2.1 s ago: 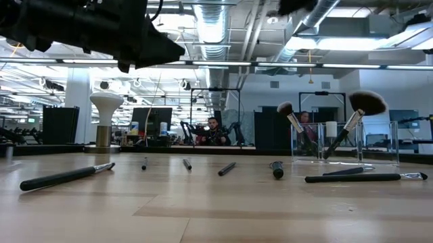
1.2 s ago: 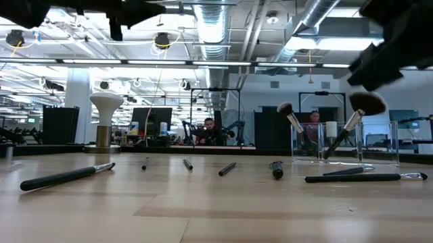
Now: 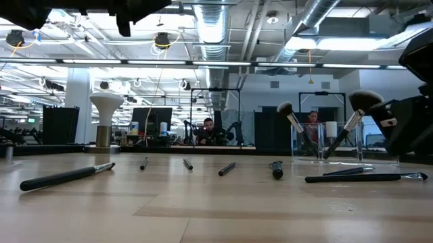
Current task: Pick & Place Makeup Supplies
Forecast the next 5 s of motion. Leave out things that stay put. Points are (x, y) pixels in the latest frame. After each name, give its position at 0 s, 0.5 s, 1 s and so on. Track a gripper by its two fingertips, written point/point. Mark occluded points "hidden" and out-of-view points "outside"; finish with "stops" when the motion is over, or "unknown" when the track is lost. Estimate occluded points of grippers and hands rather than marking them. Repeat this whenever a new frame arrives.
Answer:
black eyeshadow brush with silver ferrule: (366, 178) (363, 177) (360, 177) (353, 174) (331, 165) (309, 155) (304, 151) (303, 148) (297, 141) (276, 102) (243, 29)
robot's left gripper: outside outside outside (238, 8)/outside (290, 93)/(298, 82) (294, 135)/(302, 122) (287, 150)/(294, 142) (287, 152)/(290, 150) (289, 149)/(290, 148) (292, 55)/(293, 54) (245, 24)/(246, 23)
robot's right gripper: (410, 151)/(388, 151) (398, 184)/(380, 180) (388, 192)/(385, 191) (391, 180)/(389, 180) (373, 169)/(371, 168) (338, 157)/(337, 157) (325, 148)/(324, 148) (317, 148)/(316, 148) (316, 139)/(310, 139) outside (316, 1)/(308, 18)

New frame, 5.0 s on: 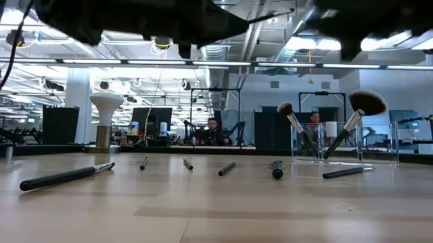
black eyeshadow brush with silver ferrule: (241, 24) (249, 19) (251, 14) (278, 23) (307, 35) hidden hidden hidden (376, 101) (377, 107) (378, 112)
robot's left gripper: (247, 25)/(248, 25) (253, 19)/(253, 18) (254, 17)/(254, 16) (253, 18)/(255, 14) (239, 40)/(246, 34) stops
robot's right gripper: (308, 10)/(302, 25) (283, 6)/(279, 20) outside/(280, 2) outside (313, 13)/(313, 14) (346, 22)/(346, 22) outside (369, 58)/(369, 58) (372, 88)/(372, 88) (372, 89)/(372, 89) (372, 95)/(372, 95)

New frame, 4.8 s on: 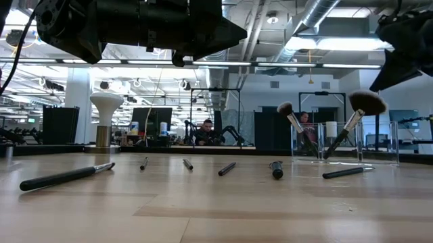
black eyeshadow brush with silver ferrule: (377, 109) (379, 115) (369, 136) (369, 136) (369, 136) (369, 136) (369, 136) (369, 136) (369, 136) (369, 136) hidden
robot's left gripper: (239, 39)/(246, 33) (239, 39)/(246, 33) (239, 39)/(246, 33) (239, 39)/(246, 33) (239, 39)/(246, 33) (239, 39)/(246, 33) (236, 38)/(243, 32) outside (205, 31)/(207, 19) (203, 26)/(204, 14) (203, 26)/(204, 13)
robot's right gripper: (372, 91)/(372, 91) (372, 99)/(375, 99) (366, 100)/(371, 100) (367, 101)/(371, 102) (363, 98)/(366, 98) (351, 87)/(354, 89) outside/(335, 3) (320, 73)/(315, 77) (351, 24)/(337, 35) (364, 116)/(351, 118) (363, 174)/(352, 171)

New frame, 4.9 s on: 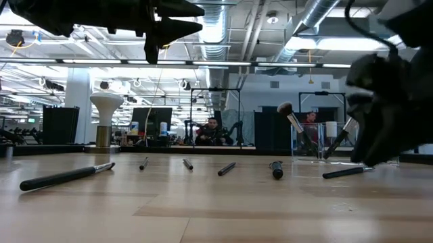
slim black small-tipped brush: (348, 171) (337, 170) (326, 170) (317, 169) (315, 167) (309, 159) (303, 152) (301, 147) (298, 142) (295, 139) (293, 135)
thick black foundation brush: (277, 169) (265, 168) (254, 167) (245, 166) (244, 166) (242, 166) stops
robot's left gripper: (203, 26)/(204, 13) (202, 28)/(204, 16) (202, 28)/(203, 16) (202, 28)/(203, 16) (205, 16)/(202, 2) (271, 68)/(272, 57) (286, 124)/(289, 116) (280, 141)/(283, 135) (282, 136)/(285, 130) (280, 141)/(283, 135) (281, 138)/(282, 136)
robot's right gripper: (363, 164)/(352, 162) (352, 178)/(351, 177) (346, 181)/(342, 179) (342, 186)/(341, 182) (339, 182)/(339, 182) (328, 167)/(327, 167) (312, 147)/(312, 147) (310, 146)/(309, 146) (308, 144)/(308, 144) (303, 137)/(303, 137) (302, 135)/(302, 135)

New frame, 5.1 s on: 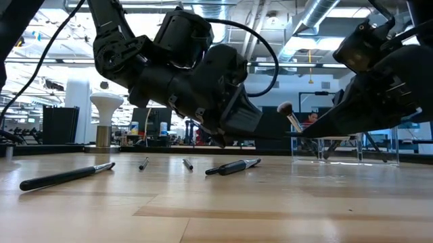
slim black small-tipped brush: (292, 134) (291, 112) hidden hidden hidden hidden (294, 7) (303, 16) (321, 52) (340, 102) (345, 122)
robot's left gripper: (282, 137)/(282, 136) (285, 112)/(286, 111) outside outside outside outside outside (266, 22)/(274, 13) (272, 17)/(279, 6) (272, 17)/(279, 5) (261, 75)/(269, 65)
robot's right gripper: (303, 135)/(302, 135) (301, 43)/(298, 50) (326, 15)/(319, 26) outside outside outside outside outside (327, 70)/(327, 70) (338, 98)/(339, 98) (333, 112)/(336, 111)

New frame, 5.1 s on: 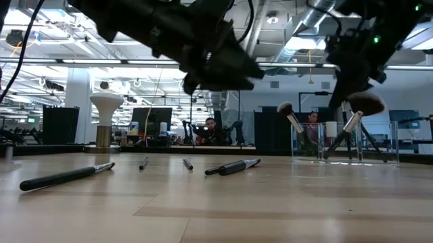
slim black small-tipped brush: (346, 124) (336, 131) (333, 134) stops
thick black foundation brush: (239, 166) (239, 166) (237, 166) (237, 165) (237, 165) (233, 164) (228, 162) (232, 158) (236, 152) hidden hidden
thin black makeup brush: (222, 169) (222, 169) (218, 168) (214, 167) (211, 167) (198, 166) (183, 165) (176, 164) stops
slender gray makeup pencil: (187, 164) (187, 164) (187, 164) (187, 164) (187, 164) (172, 164) (153, 164) (145, 164) stops
robot's left gripper: (254, 85)/(262, 75) (234, 102)/(245, 94) (231, 154)/(244, 150) (231, 163)/(243, 162) (232, 159)/(243, 157) (233, 158)/(244, 156) (226, 164)/(236, 164) (227, 164)/(237, 164) (231, 164)/(235, 164) (234, 160)/(236, 160) (280, 31)/(282, 28)
robot's right gripper: (330, 107)/(333, 107) (305, 55)/(308, 58) (293, 86)/(293, 88) (268, 108)/(268, 110) (256, 107)/(255, 109) (258, 163)/(254, 157) (260, 176)/(257, 173) (260, 170)/(260, 170) (263, 157)/(263, 156) (274, 111)/(270, 112) outside

